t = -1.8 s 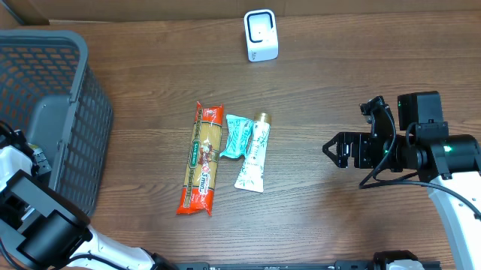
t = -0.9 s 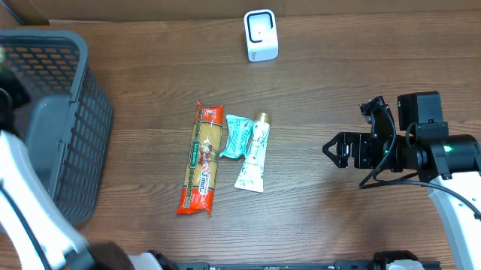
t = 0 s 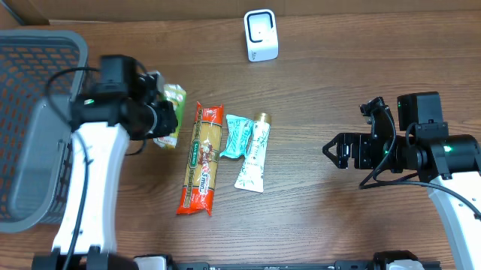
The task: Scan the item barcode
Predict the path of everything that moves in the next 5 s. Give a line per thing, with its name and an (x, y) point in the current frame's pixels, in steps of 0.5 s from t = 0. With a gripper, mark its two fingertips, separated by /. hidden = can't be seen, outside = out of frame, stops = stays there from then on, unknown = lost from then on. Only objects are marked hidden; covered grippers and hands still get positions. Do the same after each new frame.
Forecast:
green snack pouch: (170, 116) (179, 147) stops
white tube with gold cap: (255, 153) (255, 153) (255, 153) (255, 153) (255, 153) (255, 153) (255, 155) (274, 166) (336, 149) (346, 148) (350, 148)
robot's left gripper: (171, 124)/(171, 124) (175, 149)/(188, 148) (172, 132)/(203, 129) (156, 67)/(200, 66) (160, 68)/(203, 66) stops
robot's right gripper: (325, 151)/(357, 151) (325, 151)/(357, 151) (320, 145)/(350, 145) (275, 134)/(300, 134) (255, 143)/(278, 142) (254, 140)/(279, 140) (256, 145)/(263, 146) (276, 156)/(277, 156) (334, 139)/(335, 139) (298, 153)/(313, 146) (296, 157)/(320, 149)

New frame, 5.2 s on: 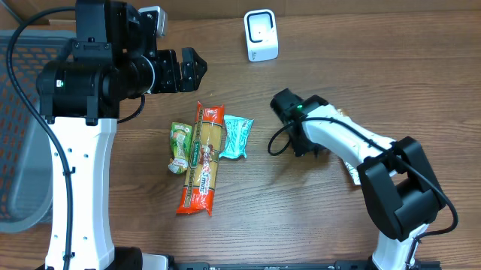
white tube with gold cap: (350, 148) (350, 148) (349, 151) (316, 151) (300, 156) (309, 157) (318, 157) (328, 157) stops
robot's right gripper: (309, 146)/(335, 139) (333, 133)/(361, 128) (343, 138)/(349, 137) (307, 135)/(308, 135) (296, 143)/(298, 143) (312, 140)/(332, 141) (325, 130)/(330, 130) (323, 147)/(323, 147) (324, 134)/(328, 134) (250, 125)/(271, 124) (240, 147)/(255, 150)

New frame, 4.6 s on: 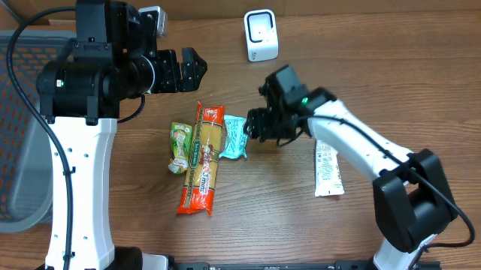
teal packet: (237, 137) (236, 136) (236, 136) (244, 138) (257, 142) (270, 146) (274, 140) (274, 140) (274, 134) (284, 136) (287, 135)
robot's right gripper: (245, 132)/(267, 133) (239, 150)/(251, 153) (244, 152)/(252, 154) (239, 146)/(248, 148) (248, 157)/(248, 157) (283, 149)/(283, 148) (287, 113)/(295, 109) (274, 134)/(284, 137) (265, 134)/(283, 135) (281, 146)/(294, 137) (289, 136)/(315, 127)

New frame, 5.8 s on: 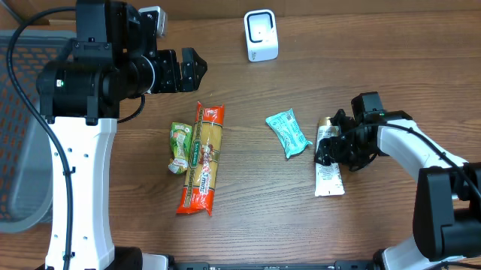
white tube with gold cap: (328, 157) (319, 140) (308, 119) (290, 101) (271, 84) hidden hidden (280, 19) (277, 26) (284, 38) (354, 68)
robot's right gripper: (315, 162)/(339, 162) (312, 163)/(313, 163) (304, 123)/(304, 123) (301, 109)/(301, 109) (268, 90)/(269, 90) (287, 45)/(288, 45) (283, 18)/(284, 17) (285, 26)/(286, 25) (285, 31)/(286, 29) (283, 28)/(284, 27) (427, 55)/(428, 56)

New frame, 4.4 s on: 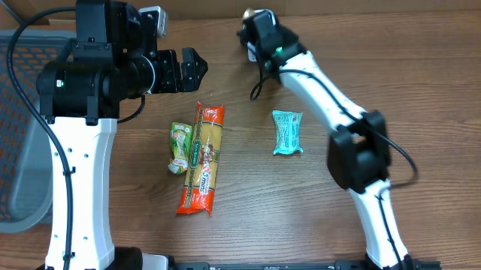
white tube with gold cap: (271, 32) (340, 62) (410, 92) (402, 125) (408, 133) stops
robot's right gripper: (282, 39)/(283, 38) (411, 38)/(413, 39) (414, 90)/(415, 91) (407, 107)/(413, 124) (373, 92)/(395, 115) (287, 130)/(314, 136) (248, 144)/(274, 145) (285, 150)/(316, 153) (298, 115)/(328, 118) (296, 118)/(326, 121) (293, 125)/(322, 130)

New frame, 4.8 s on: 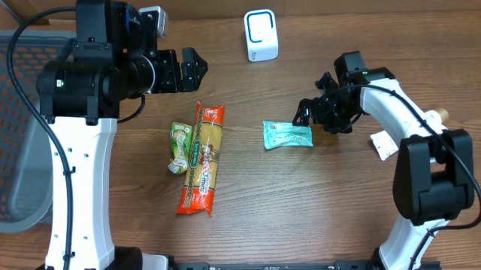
teal packet: (287, 134) (287, 134) (287, 134) (287, 134) (282, 137) (289, 125) (299, 110) (315, 87) (313, 60) (284, 27) (267, 9)
robot's right gripper: (294, 124)/(323, 129) (294, 120)/(322, 126) (295, 122)/(320, 125) (293, 131)/(313, 130) (290, 140)/(294, 140) (300, 145)/(300, 145) (316, 113)/(316, 113) (340, 117)/(340, 117) (333, 35)/(333, 35) (287, 3)/(287, 3) (281, 9)/(281, 9)

